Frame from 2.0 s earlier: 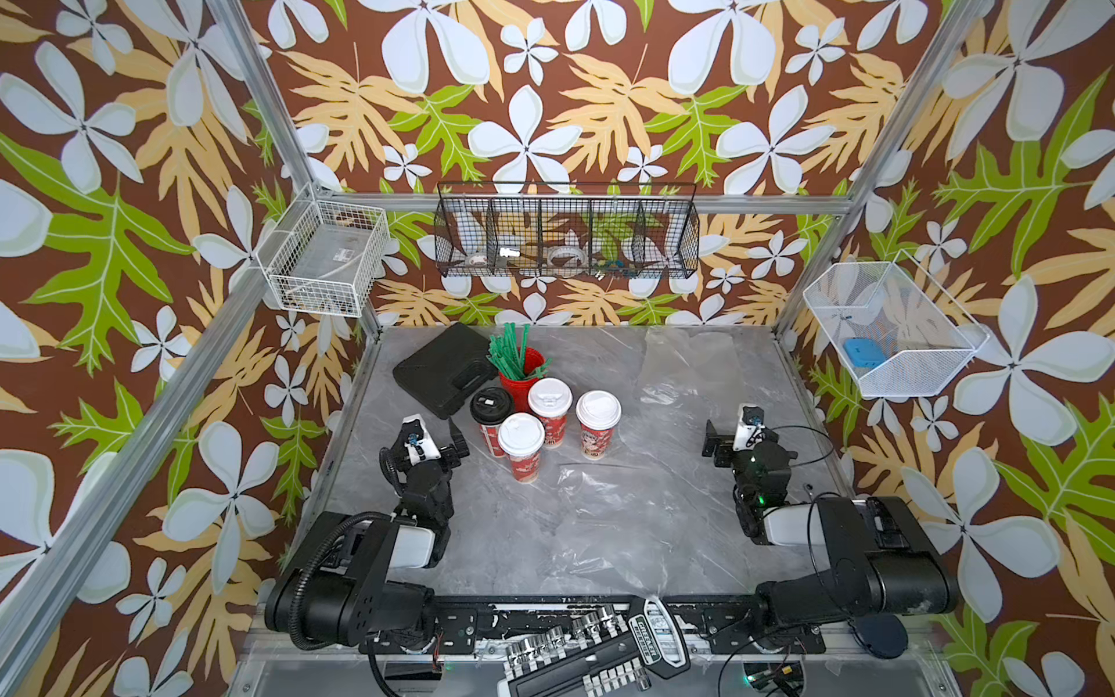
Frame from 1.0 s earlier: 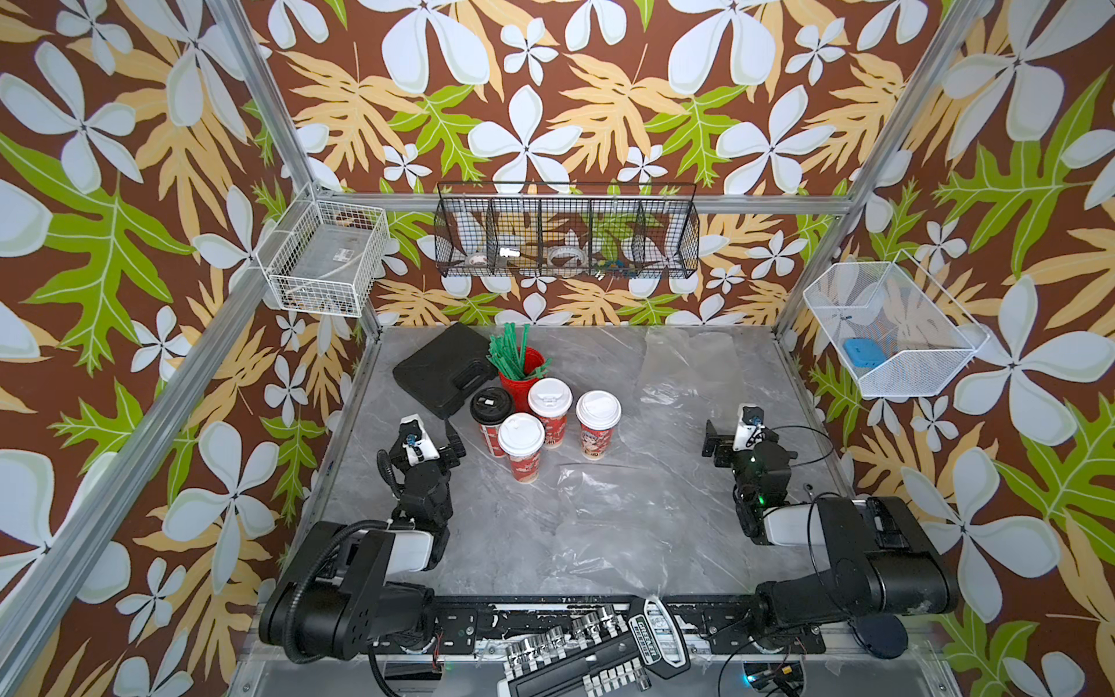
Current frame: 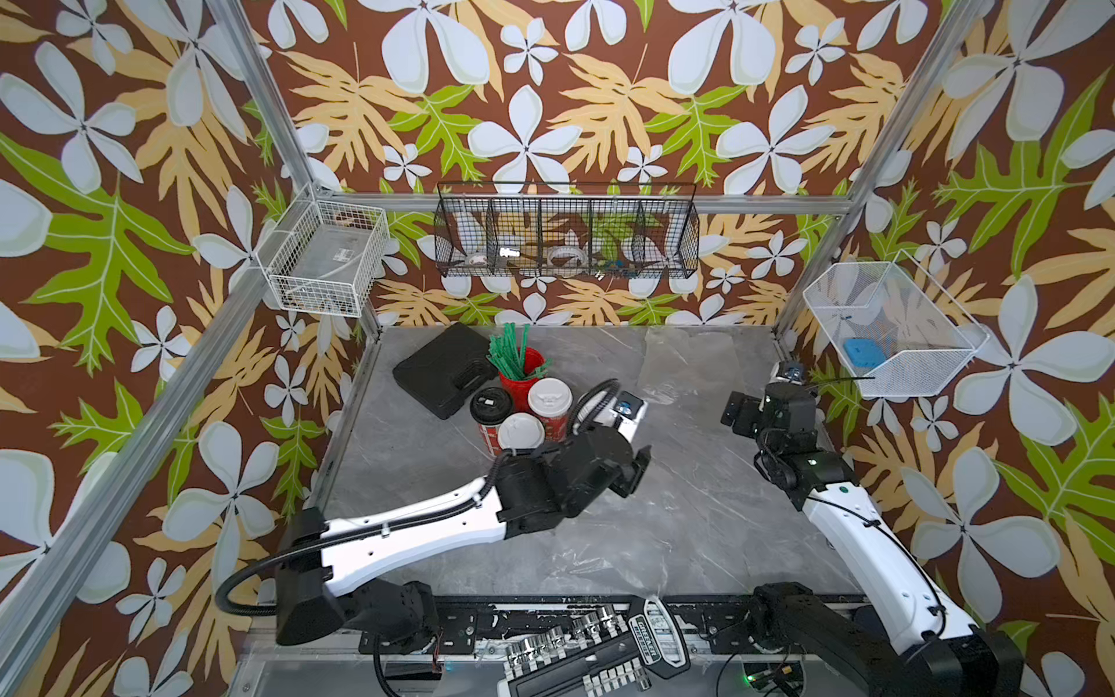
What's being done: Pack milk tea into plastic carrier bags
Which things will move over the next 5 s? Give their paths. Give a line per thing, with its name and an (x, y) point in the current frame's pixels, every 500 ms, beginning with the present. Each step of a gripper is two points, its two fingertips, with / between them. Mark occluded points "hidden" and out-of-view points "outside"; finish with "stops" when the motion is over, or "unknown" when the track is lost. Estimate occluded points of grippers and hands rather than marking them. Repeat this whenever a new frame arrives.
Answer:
robot's left gripper: (618, 432)/(649, 451) (662, 503)/(691, 522) (668, 529)/(700, 547) (669, 533)/(700, 545) (684, 537)/(697, 542) (697, 513)/(698, 514) (676, 488)/(677, 488) (645, 488)/(646, 488) (605, 490)/(606, 490) (586, 492)/(587, 492) (585, 491)/(586, 491)
robot's right gripper: (734, 397)/(781, 410) (774, 415)/(820, 443) (762, 416)/(806, 442) (763, 418)/(808, 444) (761, 422)/(805, 448) (760, 420)/(802, 444) (720, 413)/(759, 427) (636, 415)/(681, 408) (591, 420)/(633, 403) (580, 418)/(620, 400) (582, 413)/(617, 398)

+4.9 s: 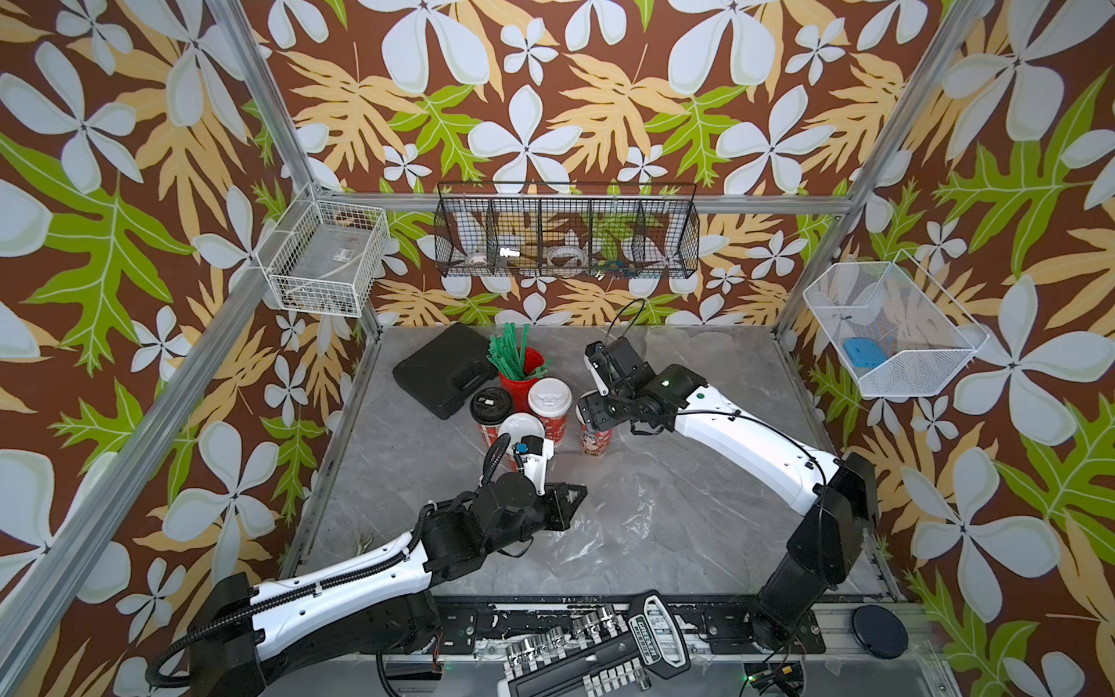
clear plastic carrier bag: (611, 512) (611, 512) (611, 512) (611, 512) (611, 512) (611, 508) (615, 498) (615, 481) (615, 470) stops
red milk tea cup with white lid: (598, 423) (598, 423) (594, 423) (596, 423) (610, 420) (634, 414) (662, 408) (676, 413) (671, 420) (653, 442) (635, 461)
robot's left gripper: (585, 491)/(585, 491) (585, 490)/(586, 490) (585, 490)/(586, 490) (585, 490)/(586, 490) (585, 489)/(586, 489) (594, 482)/(594, 481) (615, 469)/(616, 469) (623, 438)/(624, 438) (626, 418)/(627, 418) (622, 411)/(623, 410) (615, 411)/(616, 411)
robot's right gripper: (583, 414)/(618, 399) (581, 413)/(613, 399) (579, 415)/(610, 403) (583, 414)/(611, 403) (601, 406)/(630, 398) (632, 403)/(661, 398) (662, 400)/(691, 396) (679, 405)/(710, 402) (676, 411)/(703, 409) (668, 420)/(692, 419) (651, 447)/(671, 447)

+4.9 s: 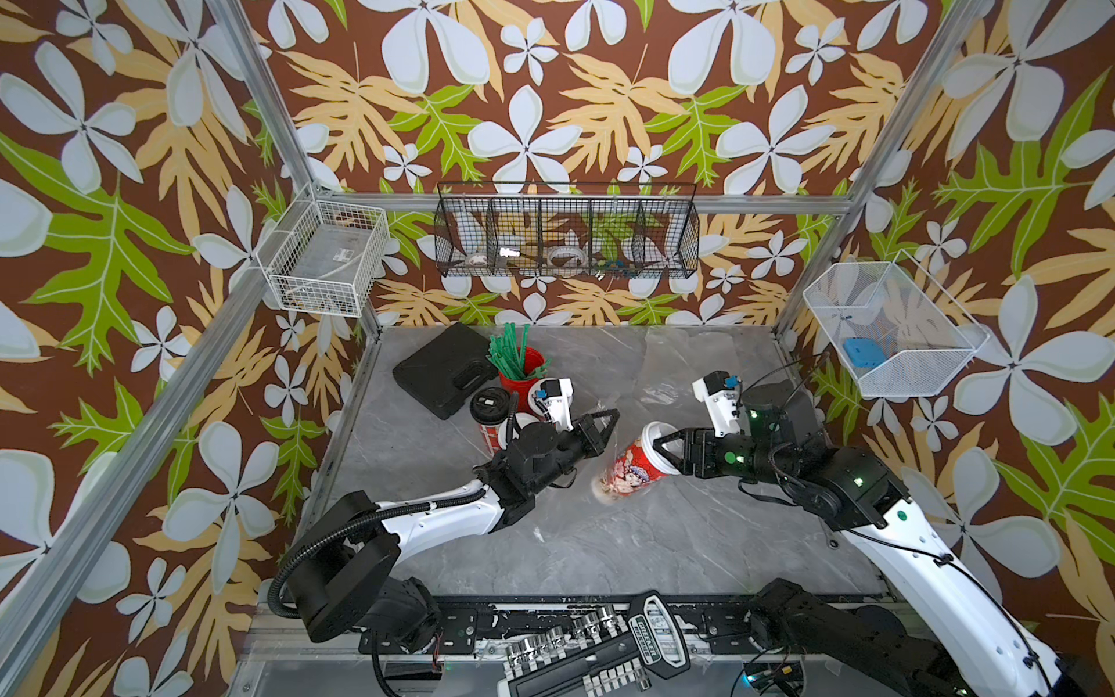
clear plastic carrier bag: (611, 464) (604, 462) (597, 464) (601, 469) (614, 478) (620, 487) (615, 488) stops
red milk tea cup with white lid: (639, 460) (619, 467) (602, 478) (608, 487) (630, 498) (638, 513) (631, 519) (628, 522) (622, 525) stops
robot's left gripper: (616, 412)/(617, 412) (611, 410)/(611, 410) (609, 405)/(609, 405) (606, 405)/(607, 405) (601, 423)/(601, 423) (595, 444)/(595, 444) (587, 457)/(587, 457) (582, 464)/(583, 463) (576, 468)/(577, 468) stops
robot's right gripper: (655, 445)/(677, 444) (638, 451)/(656, 453) (620, 458)/(639, 460) (612, 464)/(633, 464) (641, 478)/(665, 475) (633, 500)/(659, 492) (614, 501)/(642, 491) (615, 513)/(643, 502) (612, 517)/(640, 506) (604, 526)/(633, 510) (594, 532)/(637, 509)

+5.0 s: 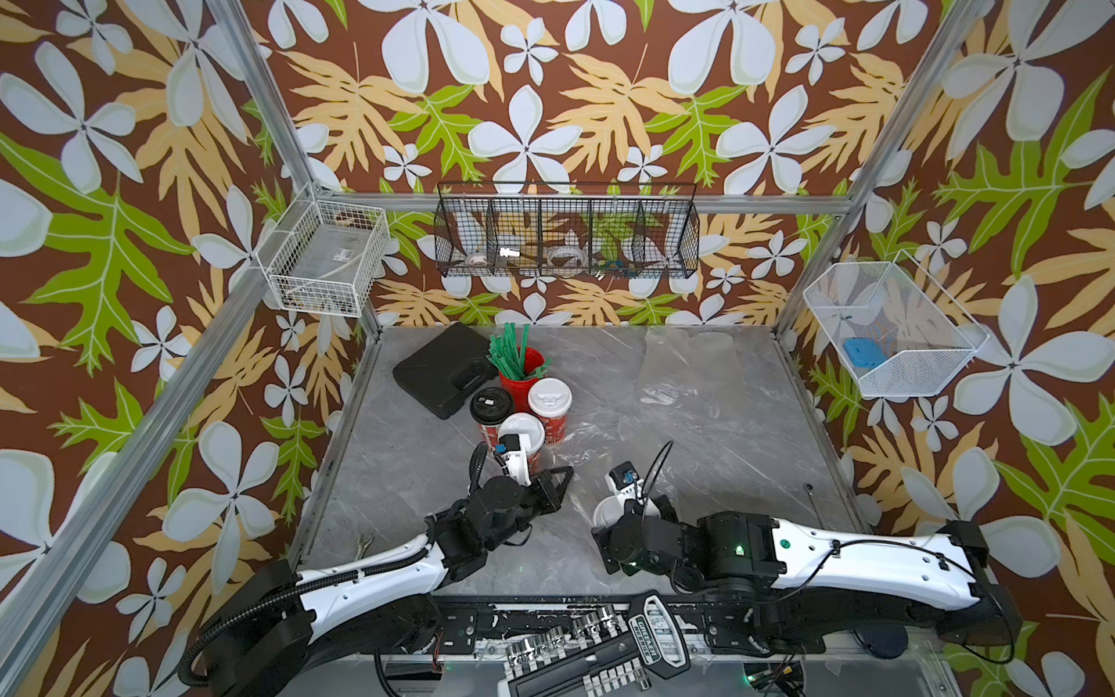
red milk tea cup with white lid: (551, 409) (551, 409) (551, 409) (551, 409) (551, 409) (550, 409) (549, 408) (549, 408) (555, 403) (564, 397) (576, 390)
robot's right gripper: (594, 532)/(637, 509) (602, 487)/(652, 465) (576, 411)/(623, 392) (535, 418)/(574, 395) (531, 408)/(570, 389) (529, 401)/(565, 384) (532, 399)/(564, 384) (531, 397)/(562, 383) (537, 396)/(565, 384) (547, 393)/(576, 380) (561, 378)/(592, 366)

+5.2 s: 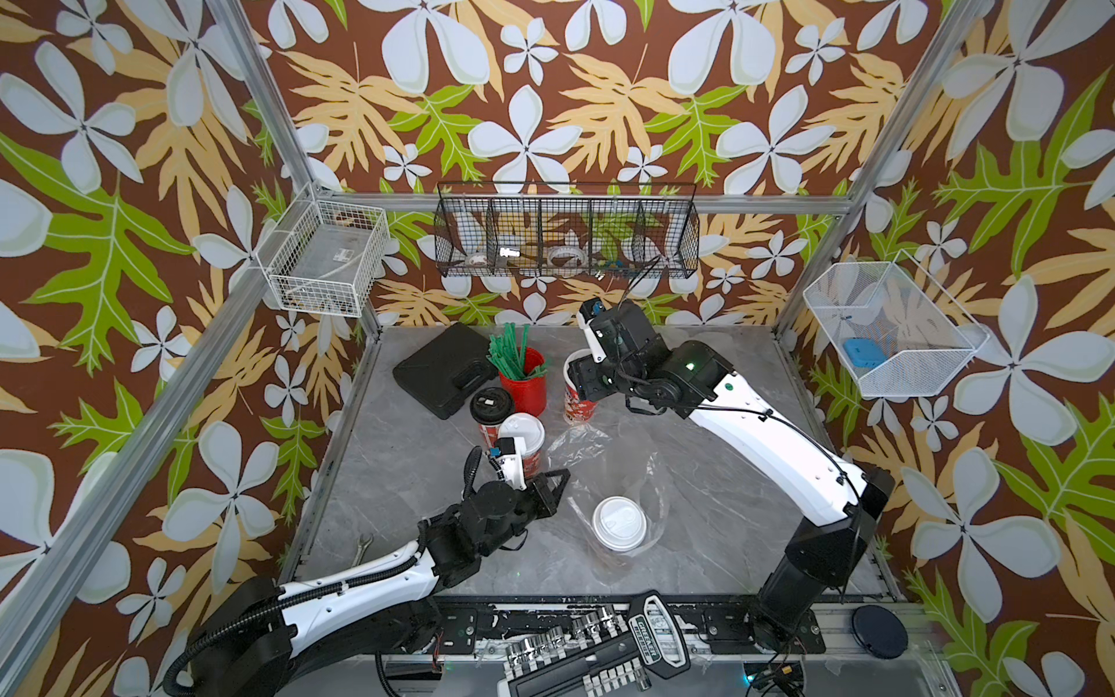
red milk tea cup with white lid: (582, 387) (605, 383) (620, 387) (627, 411) (618, 443) (617, 441) (617, 449) (616, 458) (614, 466) (613, 473) (610, 477)
robot's right gripper: (571, 374)/(603, 361) (601, 371)/(635, 359) (622, 373)/(655, 363) (633, 396)/(664, 387) (623, 423)/(652, 412) (614, 427)/(644, 414) (605, 442)/(636, 425) (600, 453)/(630, 436) (600, 466)/(629, 448) (595, 474)/(625, 456) (591, 472)/(623, 455)

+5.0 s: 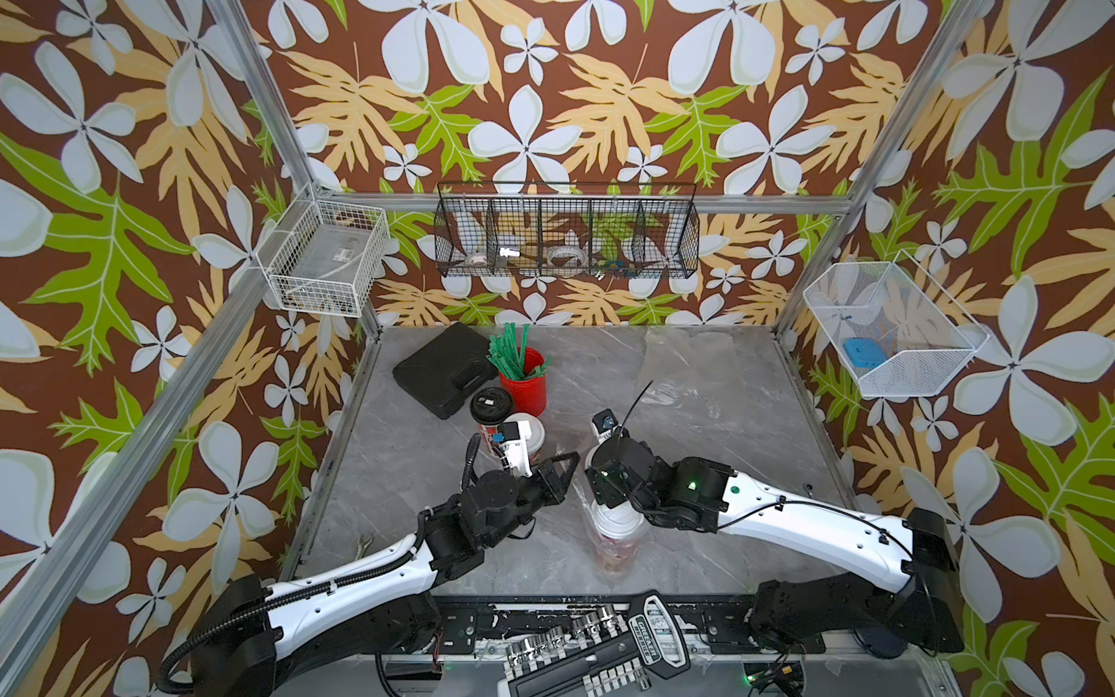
clear plastic carrier bag: (613, 498) (613, 500) (613, 500) (612, 499) (610, 496) (605, 483) (605, 479) stops
red milk tea cup with white lid: (615, 530) (618, 532) (618, 532) (617, 531) (616, 527) (610, 512) (610, 507) stops
red milk tea cup with white lid: (610, 477) (610, 480) (609, 480) (609, 480) (606, 476) (598, 463) stops
robot's right gripper: (591, 472)/(623, 455) (591, 471)/(635, 449) (622, 452)/(670, 436) (650, 475)/(660, 473) (642, 462)/(643, 462) (639, 448)/(641, 447) (646, 441)/(648, 441) (635, 444)/(656, 441) (583, 379)/(617, 367) (523, 385)/(544, 374) (530, 381)/(550, 372)

